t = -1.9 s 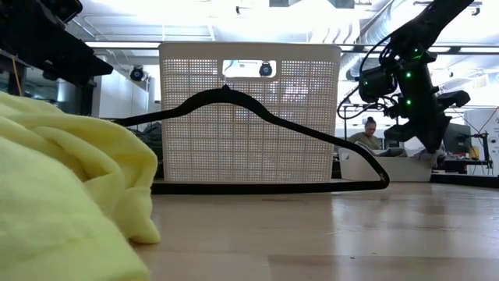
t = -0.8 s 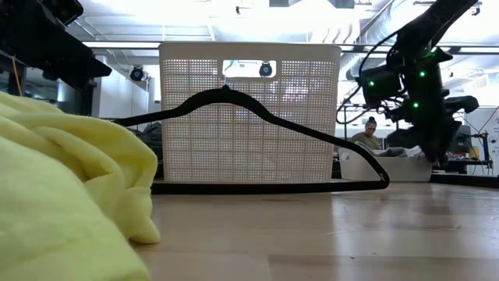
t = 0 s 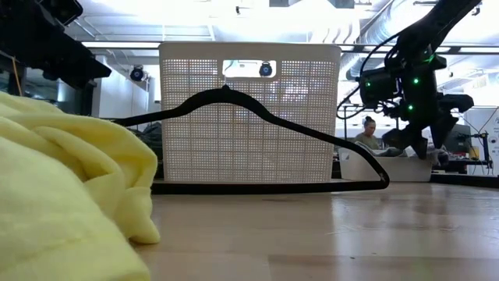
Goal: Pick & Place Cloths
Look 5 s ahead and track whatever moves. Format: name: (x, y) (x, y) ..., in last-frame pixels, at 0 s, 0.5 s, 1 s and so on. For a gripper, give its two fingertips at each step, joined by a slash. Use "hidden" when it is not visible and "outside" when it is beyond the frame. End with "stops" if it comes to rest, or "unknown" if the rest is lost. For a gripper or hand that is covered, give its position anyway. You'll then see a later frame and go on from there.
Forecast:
grey cloth: (416, 156) (416, 156) (414, 156) (409, 154) (396, 151) (388, 154) (388, 160) (389, 159) (391, 158) stops
robot's right gripper: (424, 154)/(438, 145) (431, 155)/(444, 147) (435, 153)/(435, 153) (426, 147)/(426, 147) (396, 132)/(396, 132) (375, 144)/(375, 144) (384, 164)/(385, 164) (383, 164)/(386, 163) (374, 147)/(387, 146) (376, 129)/(390, 129) (376, 124)/(388, 125)

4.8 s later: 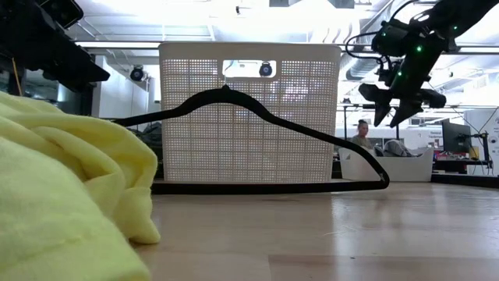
robot's right gripper: (376, 125)/(390, 126) (392, 127)/(392, 127) (391, 145)/(391, 145) (387, 156)/(387, 156) (386, 142)/(386, 142) (360, 128)/(360, 128) (348, 130)/(348, 130) (367, 118)/(367, 118) (374, 93)/(374, 93) (384, 89)/(384, 89) (393, 95)/(393, 95)

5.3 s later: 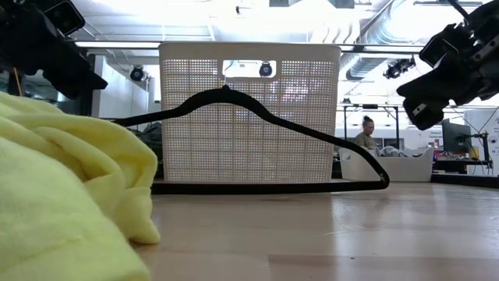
yellow cloth: (70, 194) (70, 194) (70, 194) (70, 194) (70, 194) (70, 194) (70, 194) (67, 195) (107, 153) (175, 83) (230, 29)
robot's left gripper: (105, 86)/(89, 72) (105, 86)/(89, 71) (109, 94)/(96, 80) (95, 96)/(70, 77) (38, 126)/(6, 100) (25, 131)/outside outside outside outside (46, 13)/(38, 5) outside
robot's right gripper: (399, 93)/(399, 93) (398, 80)/(398, 80) (394, 83)/(394, 83) stops

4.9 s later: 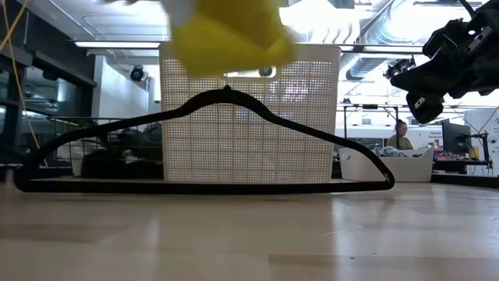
yellow cloth: (229, 27) (232, 38) (236, 49) (248, 76) hidden hidden hidden hidden hidden hidden hidden
robot's left gripper: outside outside outside (241, 28)/(241, 28) (246, 89)/(247, 90) (249, 124)/(250, 124) (248, 131)/(250, 131) (244, 118)/(250, 118) (241, 85)/(249, 81) (243, 45)/(247, 39) outside

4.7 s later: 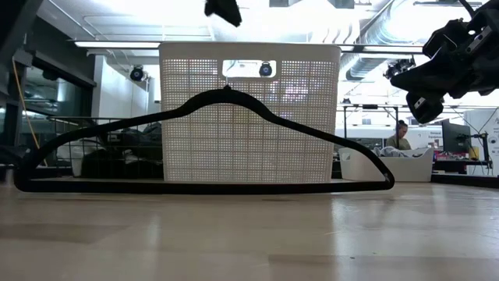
robot's left gripper: (236, 28)/(238, 24) outside outside outside (102, 14)/(102, 14) (122, 44)/(122, 44) (124, 52)/(124, 52) (120, 48)/(120, 48) (119, 58)/(119, 58) (125, 78)/(125, 78) (125, 82)/(125, 82)

